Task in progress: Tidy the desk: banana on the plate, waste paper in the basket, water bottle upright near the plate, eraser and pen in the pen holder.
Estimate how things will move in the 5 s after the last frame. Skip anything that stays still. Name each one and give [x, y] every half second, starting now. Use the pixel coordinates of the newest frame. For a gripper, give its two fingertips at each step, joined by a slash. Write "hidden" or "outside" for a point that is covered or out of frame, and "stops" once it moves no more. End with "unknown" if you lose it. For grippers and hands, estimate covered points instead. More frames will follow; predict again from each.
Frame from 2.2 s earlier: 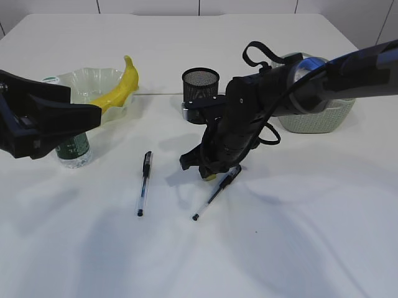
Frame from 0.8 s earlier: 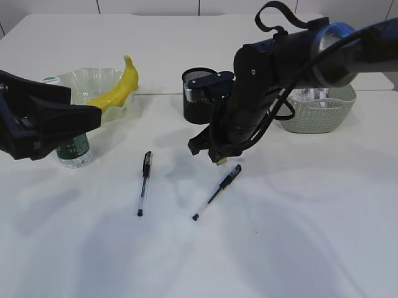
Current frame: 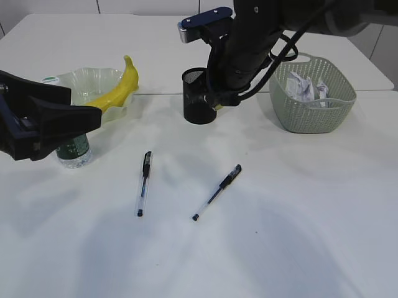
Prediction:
small yellow eraser: [218, 106] [223, 84] hidden hidden hidden hidden hidden [206, 110] stops
robot's right gripper: [211, 103]/[218, 100] [218, 79]/[224, 76] [212, 72]/[218, 69] [204, 72]/[210, 69] [205, 68]/[211, 65] [202, 73]/[208, 71] [202, 79]/[208, 77] [199, 80]/[210, 77] [198, 77]/[211, 72] [207, 60]/[221, 55] [227, 40]/[243, 34]

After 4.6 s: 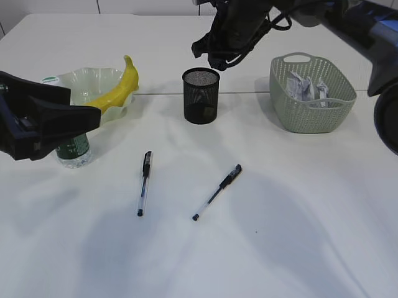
robot's left gripper: [70, 99]/[94, 115] [69, 102]/[94, 118] [63, 120]/[88, 134] [61, 124]/[86, 138] [60, 124]/[86, 137] [60, 124]/[86, 138] [61, 124]/[87, 138] [67, 126]/[91, 140] stops
robot's right gripper: [212, 62]/[226, 57] [230, 34]/[246, 28] [237, 46]/[254, 41] [253, 76]/[271, 70] [253, 150]/[271, 145] [218, 170]/[237, 168] [209, 190]/[232, 188] [202, 177]/[225, 182] [209, 173]/[231, 182] [208, 175]/[228, 186] [210, 179]/[230, 189]

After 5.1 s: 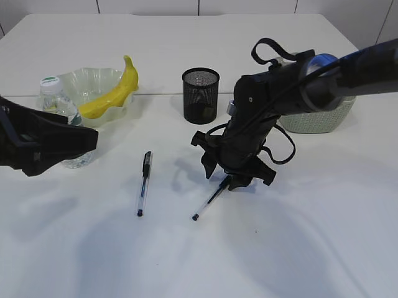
clear pen with black cap: [217, 192] [218, 197] [229, 198] [243, 172] [257, 147] [271, 121] [259, 90] [247, 60] [233, 34] [217, 40] [208, 33]
robot's right gripper: [208, 177]/[228, 187] [224, 183]/[239, 188] [229, 184]/[236, 186] [237, 186]/[240, 186] [251, 157]/[254, 156] [259, 101]/[262, 100] [250, 64]/[253, 63] [230, 26]/[233, 25] [225, 8]/[228, 7] [213, 26]/[216, 25] [204, 17]/[207, 17]

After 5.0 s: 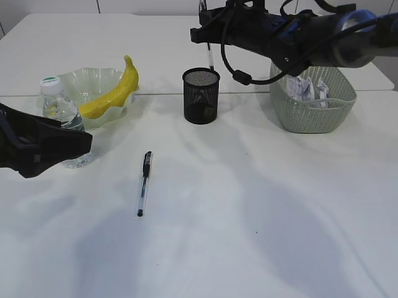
clear pen with black cap: [207, 33] [199, 36] [198, 39] [197, 43] [196, 50] [195, 69] [195, 88] stops
robot's left gripper: [60, 130]/[85, 141] [39, 122]/[68, 132] [3, 111]/[37, 121] outside/[23, 117] outside/[22, 116] outside/[22, 116] outside/[3, 109] outside outside/[11, 189] outside/[35, 203] [9, 205]/[47, 210]
robot's right gripper: [203, 17]/[206, 16] [196, 23]/[198, 23] [193, 36]/[195, 35] [192, 35]/[195, 34] [191, 36]/[196, 34] [188, 37]/[199, 33] [194, 36]/[205, 31] [216, 21]/[228, 17] [220, 7]/[233, 1] [235, 8]/[250, 0] [275, 46]/[290, 38]

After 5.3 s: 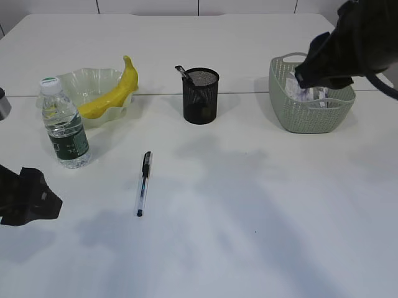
clear pen with black cap: [144, 183] [144, 183] [144, 183] [144, 183] [144, 183] [144, 183] [144, 183] [144, 183] [144, 183] [144, 183] [136, 180]
robot's left gripper: [13, 206]/[52, 209] [38, 182]/[76, 184] [68, 171]/[103, 172] [90, 154]/[123, 156] [115, 158]/[145, 159] [129, 169]/[158, 171] [140, 172]/[168, 172] [139, 173]/[166, 173] [140, 170]/[164, 170] [141, 173]/[154, 173] [138, 175]/[140, 175]
robot's right gripper: [300, 78]/[316, 70] [299, 128]/[320, 116] [306, 152]/[326, 138] [306, 161]/[326, 148] [304, 164]/[324, 152] [308, 176]/[328, 163] [314, 188]/[332, 173] [318, 194]/[336, 178] [320, 198]/[338, 182] [319, 200]/[336, 184] [317, 200]/[335, 184]

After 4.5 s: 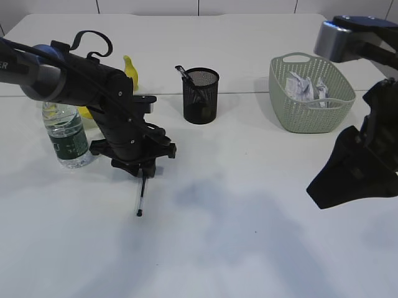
clear pen with black cap: [144, 183] [136, 180] [129, 177] [133, 161] [152, 129] [171, 96] [190, 67] [190, 60] [171, 63] [163, 62] [155, 62]
robot's left gripper: [141, 173]/[154, 173] [138, 175]/[140, 175] [135, 173]/[137, 173] [135, 157]/[137, 158] [150, 126]/[152, 126] [177, 86]/[179, 86] [197, 53]/[199, 53] [196, 52]/[198, 53] [174, 53]/[176, 54] [157, 53]/[159, 54] [155, 54]/[157, 55]
robot's right gripper: [319, 200]/[336, 184] [317, 200]/[335, 184] [313, 197]/[331, 182] [310, 193]/[328, 178] [307, 193]/[325, 179] [305, 193]/[323, 179] [305, 193]/[323, 179] [280, 157]/[300, 146] [231, 79]/[250, 71] [196, 17]/[217, 12] [156, 22]/[179, 21]

